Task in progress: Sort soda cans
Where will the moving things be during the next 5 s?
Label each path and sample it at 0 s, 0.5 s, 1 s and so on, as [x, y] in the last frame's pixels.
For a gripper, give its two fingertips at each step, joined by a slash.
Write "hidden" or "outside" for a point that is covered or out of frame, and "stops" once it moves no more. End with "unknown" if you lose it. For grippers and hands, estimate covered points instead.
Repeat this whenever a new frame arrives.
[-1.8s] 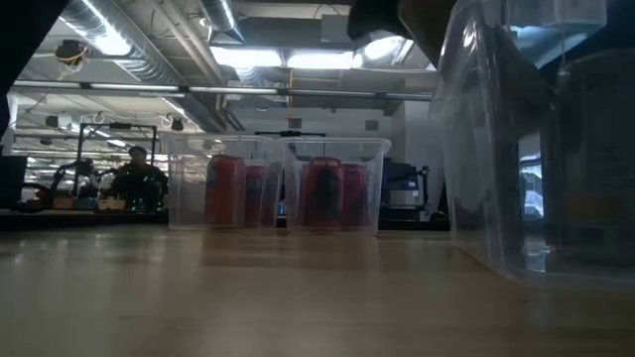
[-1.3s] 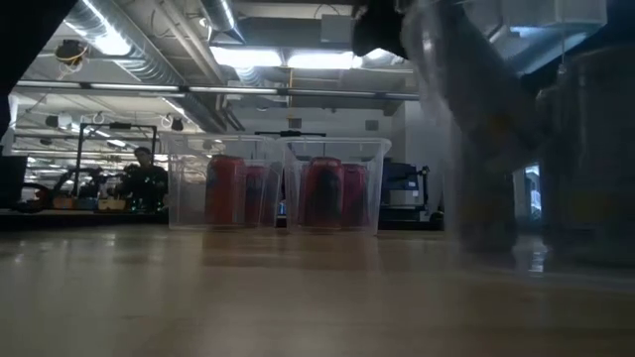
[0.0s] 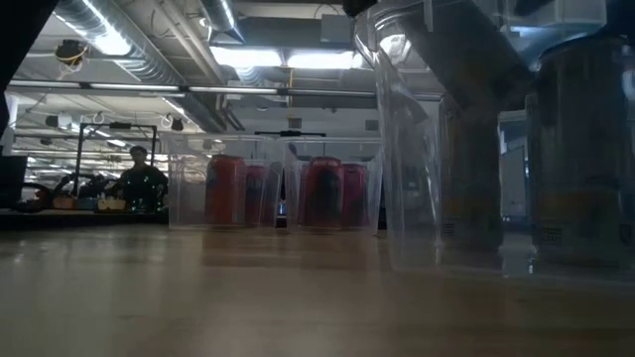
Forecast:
slim silver can with yellow band: [461, 35] [458, 35] [456, 36] [457, 45] [470, 89] [474, 149] [476, 161] [478, 160] [477, 159] [460, 163] [451, 169]
slim silver can with yellow band: [582, 152] [573, 153] [570, 152] [575, 154] [575, 155] [575, 155] [575, 155] [573, 155] [566, 156] [535, 162] [513, 169]
clear plastic bin: [528, 141] [528, 141] [528, 141] [528, 141] [528, 141] [528, 141] [528, 141] [528, 141] [527, 142] [520, 146] [515, 154]
robot's left gripper: [408, 14]/outside [412, 6]/outside outside [438, 5]/outside [455, 51]/[470, 18] [462, 107]/[481, 83] [439, 55]/[457, 9] [302, 5]/outside [196, 7]/outside [183, 48]/[157, 39] [186, 48]/[156, 41]
robot's right gripper: [522, 10]/[519, 15] [498, 64]/[498, 65] [488, 61]/[488, 61] outside outside outside outside outside outside/[535, 21] [555, 10]/[547, 21] [551, 82]/[548, 83]

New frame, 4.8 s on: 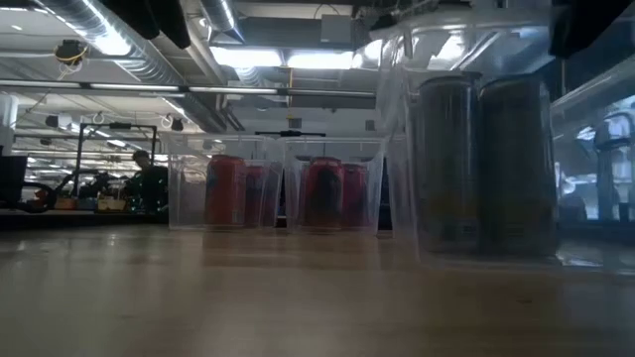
slim silver can with yellow band: [449, 166] [452, 174] [447, 181] [438, 186] [419, 189] [416, 190] [413, 190] stops
slim silver can with yellow band: [517, 166] [508, 175] [491, 181] [476, 186] [449, 189] [447, 190] stops
slim silver can with yellow band: hidden [443, 178] [440, 184] [434, 187] hidden hidden hidden hidden hidden hidden hidden
clear plastic bin: [516, 149] [514, 162] [496, 172] [475, 181] [450, 186] [446, 187] [441, 187] stops
robot's left gripper: [186, 48]/[156, 41] [184, 49]/[154, 41] [183, 49]/[151, 42] [186, 48]/[152, 43] [187, 48]/[152, 44] [188, 49]/[154, 45] [190, 50]/[155, 47] [190, 50]/[155, 47] [191, 49]/[154, 47] [204, 22]/[177, 8] outside
robot's right gripper: [571, 60]/[562, 64] [542, 97]/[539, 96] [519, 123]/[517, 122] [492, 141]/[491, 139] [468, 152]/[467, 151] [457, 155]/[456, 153] [455, 154]/[454, 153] [453, 155]/[451, 152] [441, 125]/[435, 118] [429, 48]/[426, 51] [430, 25]/[428, 29]

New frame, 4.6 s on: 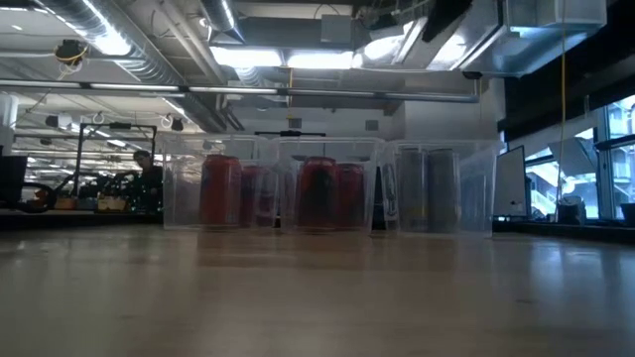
robot's left gripper: [221, 3]/outside outside outside [216, 13]/[215, 9] [195, 27]/[195, 26] [178, 59]/[177, 58] [167, 63]/[167, 62] [170, 92]/[170, 91] stops
robot's right gripper: [430, 39]/[426, 44] [434, 30]/[434, 31] [465, 40]/[464, 40] [478, 56]/[478, 57] [490, 82]/[490, 82] [496, 81]/[496, 82] [501, 86]/[500, 86] [503, 91]/[503, 92] [514, 93]/[513, 94] stops

